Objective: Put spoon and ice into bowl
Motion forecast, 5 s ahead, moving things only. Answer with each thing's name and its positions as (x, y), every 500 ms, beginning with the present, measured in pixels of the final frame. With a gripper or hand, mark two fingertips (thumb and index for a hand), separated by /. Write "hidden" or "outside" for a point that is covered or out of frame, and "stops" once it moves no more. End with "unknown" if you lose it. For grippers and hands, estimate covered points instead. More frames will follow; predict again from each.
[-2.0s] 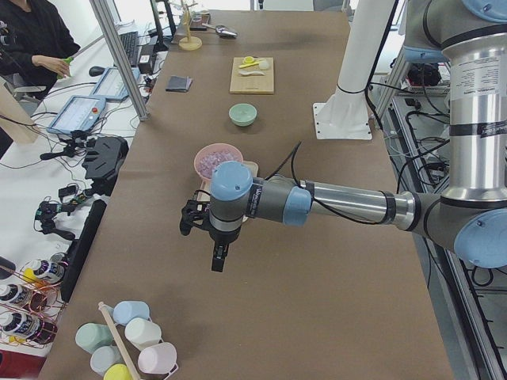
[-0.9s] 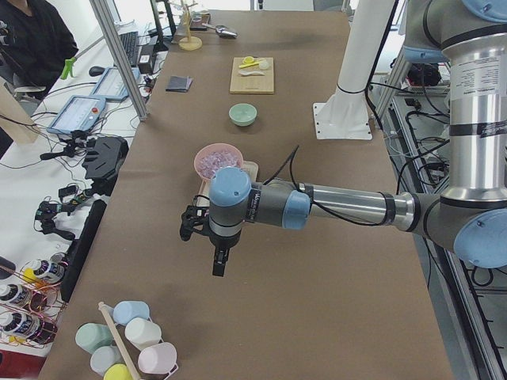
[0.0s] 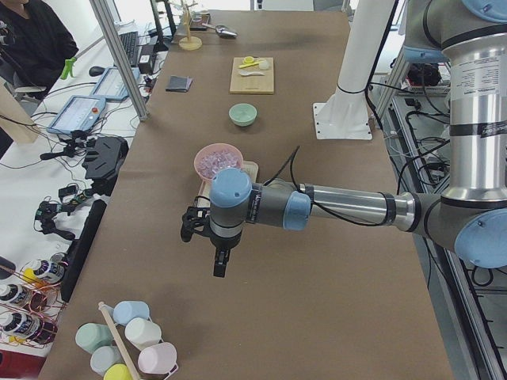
hand on the left: outside outside outside outside outside (56, 68)/(58, 74) (62, 50)/(64, 55) (55, 16)/(55, 15) (54, 5)/(53, 1) stops
hand on the right: outside outside outside outside outside outside (65, 41)/(65, 47) (64, 13)/(62, 13) (63, 3)/(60, 0) stops
robot's left gripper: (220, 272)/(226, 243) (222, 273)/(228, 245) (222, 274)/(228, 245) (224, 274)/(229, 245) (216, 260)/(224, 232) (201, 237)/(210, 211) (192, 200)/(203, 177) (200, 174)/(206, 153) (200, 163)/(204, 144) (207, 163)/(211, 145) (211, 167)/(214, 152)
robot's right gripper: (262, 8)/(262, 2) (261, 8)/(262, 2) (261, 8)/(262, 1) (261, 8)/(262, 2) (261, 8)/(262, 2) (256, 6)/outside (252, 9)/(251, 2) (249, 10)/(248, 5) (245, 13)/(244, 9) (242, 20)/(243, 17) (242, 25)/(243, 21)

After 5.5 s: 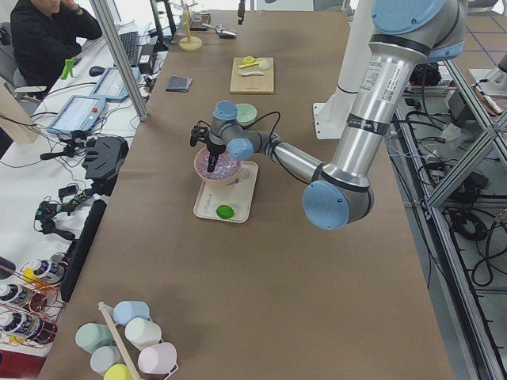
clear ice cube: (215, 171) (215, 171) (215, 171) (213, 166) (210, 158) (209, 149) (216, 133) (222, 116) (231, 113) (235, 113) (238, 114)
robot's left gripper: (210, 171)/(213, 161) (211, 172)/(213, 163) (213, 173)/(215, 166) (217, 170)/(218, 165) (215, 164)/(216, 160) (207, 148)/(208, 144) (206, 123)/(206, 118) (219, 115)/(218, 111) (227, 113)/(226, 109) (233, 113)/(233, 109) (233, 114)/(233, 110)
robot's right gripper: (241, 24)/(243, 21) (241, 23)/(243, 20) (242, 23)/(244, 19) (243, 23)/(244, 19) (242, 22)/(244, 19) (244, 34)/(245, 30) (250, 59)/(250, 52) (255, 67)/(254, 60) (255, 71)/(254, 64) (254, 76)/(253, 69) (252, 75)/(252, 72)

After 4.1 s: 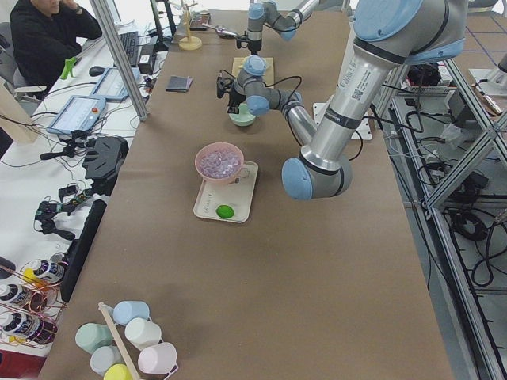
clear ice cube: (233, 112) (236, 113) (238, 115) (240, 117) (242, 120) (242, 120) (242, 120) (242, 120) (242, 120) (242, 120) hidden
robot's left gripper: (229, 113)/(229, 108) (233, 113)/(233, 109) (234, 114)/(233, 110) (235, 113)/(235, 109) (243, 113)/(243, 107) (240, 113)/(240, 97) (219, 117)/(223, 102) (201, 133)/(208, 118) (197, 135)/(205, 120) (196, 136)/(204, 121) (191, 140)/(199, 124)
robot's right gripper: (255, 72)/(254, 65) (253, 76)/(252, 70) (252, 75)/(252, 73) (252, 72)/(252, 70) (249, 68)/(249, 66) (247, 69)/(247, 67) (245, 82)/(245, 81) (242, 99)/(242, 97) (247, 108)/(247, 105) (249, 102)/(249, 95) (240, 65)/(239, 57)

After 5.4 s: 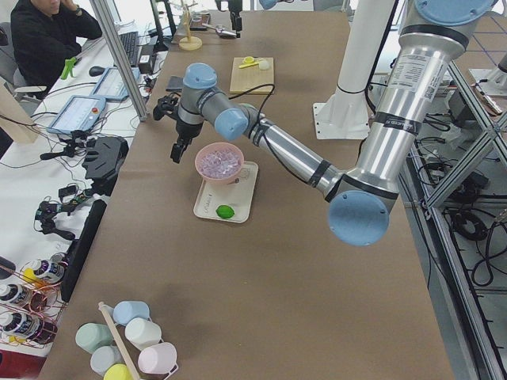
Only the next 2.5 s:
robot's left gripper: (176, 163)/(188, 146) (175, 228)/(185, 205) (184, 252)/(190, 226) (197, 256)/(200, 229) (202, 259)/(205, 231) (203, 260)/(206, 233)
robot's right gripper: (239, 37)/(235, 30) (240, 18)/(237, 11) (247, 11)/(245, 4) (255, 10)/(255, 4) stops

